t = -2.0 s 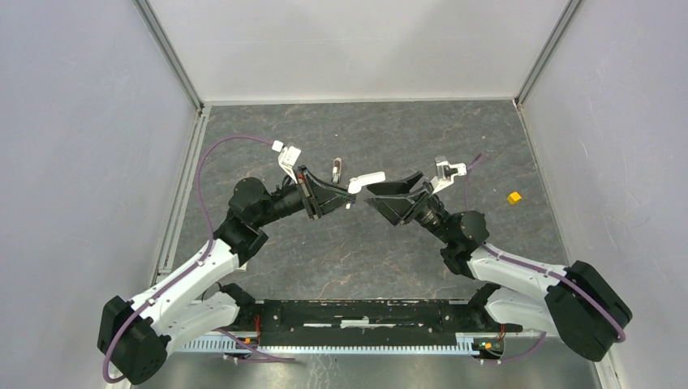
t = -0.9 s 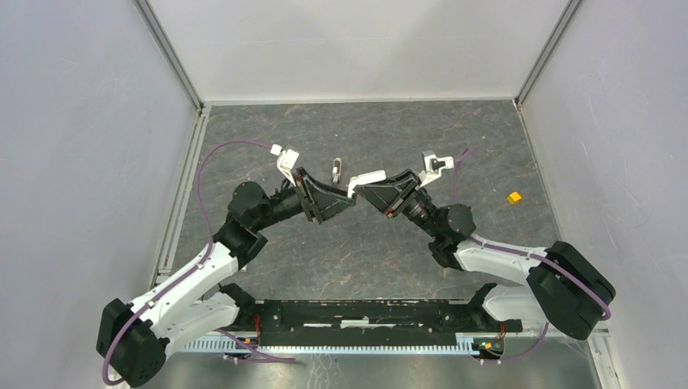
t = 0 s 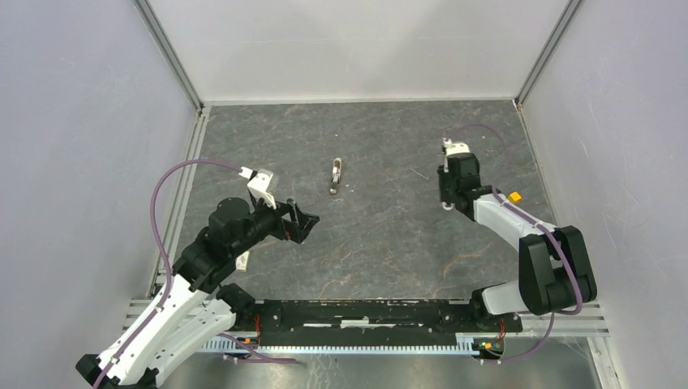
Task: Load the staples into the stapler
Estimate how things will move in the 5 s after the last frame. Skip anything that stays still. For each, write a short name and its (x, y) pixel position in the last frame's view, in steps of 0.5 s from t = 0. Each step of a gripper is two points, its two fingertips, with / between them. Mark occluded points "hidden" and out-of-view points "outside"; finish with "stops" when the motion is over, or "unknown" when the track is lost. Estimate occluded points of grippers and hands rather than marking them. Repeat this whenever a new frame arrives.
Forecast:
white stapler: (448, 193) (464, 200) (464, 200) (464, 200) (464, 200) (464, 200) (464, 200) (464, 200) (464, 200) (464, 200) hidden
white staple box sleeve: (242, 260) (242, 260) (242, 260) (242, 260) (242, 260) (242, 260) (242, 260) (242, 260) (242, 260) (256, 247) hidden
robot's left gripper: (292, 206)/(318, 216) (285, 208)/(312, 215) (253, 221)/(280, 208) (223, 258)/(238, 229) (232, 270)/(243, 242) (236, 269)/(245, 243) (236, 270)/(244, 243) (233, 268)/(241, 240) (236, 267)/(243, 244) (241, 257)/(249, 241) (307, 222)/(324, 214)
robot's right gripper: (443, 191)/(451, 190) (458, 201)/(473, 202) (452, 194)/(482, 199) (429, 196)/(457, 195) (425, 191)/(451, 189) (424, 188)/(450, 186) (424, 187)/(450, 186) (423, 188)/(450, 186) (423, 188)/(449, 186) (423, 187)/(449, 185) (423, 201)/(449, 201)

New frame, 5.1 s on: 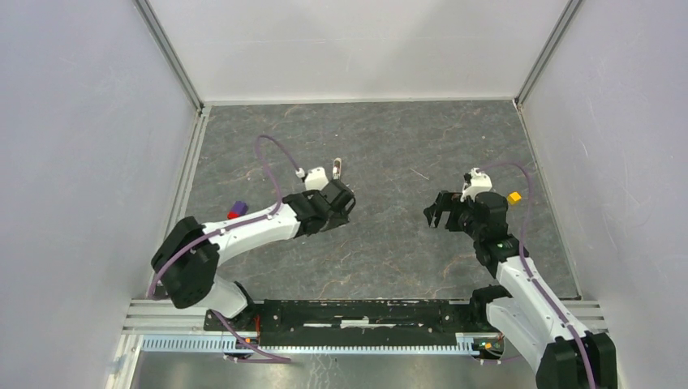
white staple box sleeve: hidden (353, 242) (353, 242) hidden hidden hidden hidden (368, 233) stops
robot's left gripper: (324, 221)/(342, 216) (343, 237)/(365, 234) (359, 219)/(375, 236) (356, 234)/(358, 257) (354, 235)/(354, 256) (356, 234)/(356, 250) (358, 238)/(358, 247) (365, 231)/(366, 241) (372, 226)/(374, 236) stops
robot's right gripper: (425, 210)/(451, 210) (428, 214)/(455, 214) (415, 222)/(432, 220) (413, 220)/(428, 218) (413, 219)/(428, 216) (412, 219)/(428, 217) (408, 223)/(421, 222) (390, 228)/(401, 226) (387, 230)/(396, 228) stops

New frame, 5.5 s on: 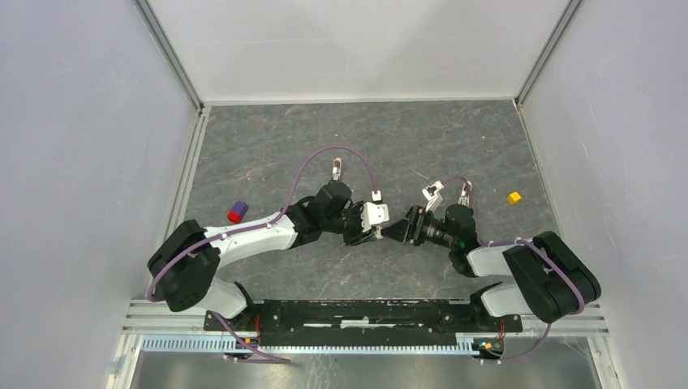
robot's left gripper: (375, 228)/(376, 239) (375, 228)/(377, 239) (373, 228)/(374, 238) (370, 230)/(370, 241) (370, 231)/(371, 242) (370, 232)/(371, 242) (370, 231)/(370, 241) (369, 229)/(370, 240) (358, 227)/(358, 250) (354, 229)/(354, 245) (353, 229)/(353, 239)
robot's right gripper: (380, 232)/(388, 232) (376, 230)/(384, 231) (380, 228)/(388, 228) (377, 226)/(385, 226) (370, 230)/(376, 230) stops

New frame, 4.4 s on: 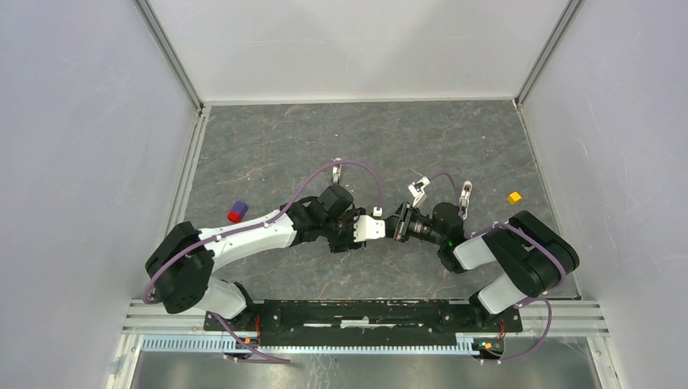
white staple box sleeve: hidden hidden (378, 238) (387, 249) stops
robot's left gripper: (354, 229)/(354, 247) (353, 229)/(353, 239) (348, 233)/(349, 242) (347, 238)/(348, 249) (341, 204)/(352, 232) (283, 182)/(311, 200) (254, 195)/(286, 208) stops
robot's right gripper: (368, 229)/(369, 229) (368, 228)/(369, 228) (381, 232)/(382, 232) (388, 241)/(393, 242) (391, 222)/(403, 221) (369, 231)/(380, 228) (348, 235)/(357, 232) (353, 241)/(359, 238) stops

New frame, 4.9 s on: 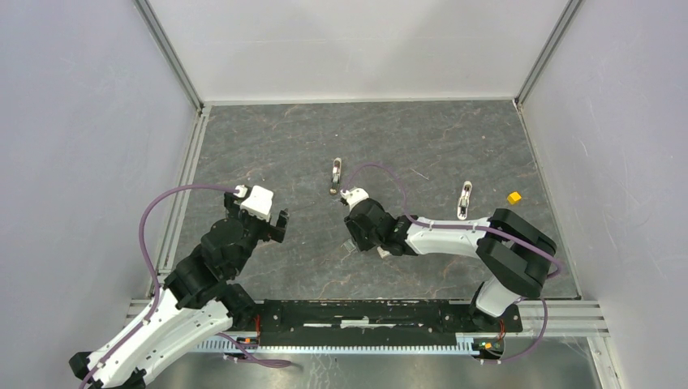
robot's left gripper: (254, 195)/(286, 208) (254, 195)/(287, 208) (259, 197)/(291, 210) (264, 197)/(296, 209) (268, 202)/(298, 205) stops

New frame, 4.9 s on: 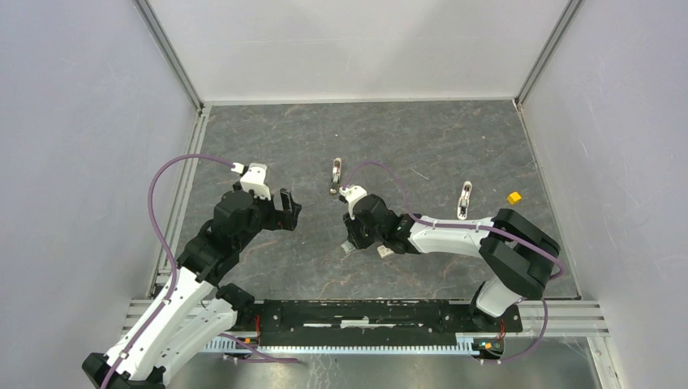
robot's right gripper: (349, 238)/(352, 236) (350, 239)/(353, 236) (352, 239)/(353, 238) (353, 239)/(353, 238) (350, 236)/(351, 235) (343, 229)/(344, 229) (350, 221)/(353, 220) (357, 216)/(362, 214) (347, 214)/(354, 209) (348, 222)/(354, 218) (352, 221)/(355, 219)

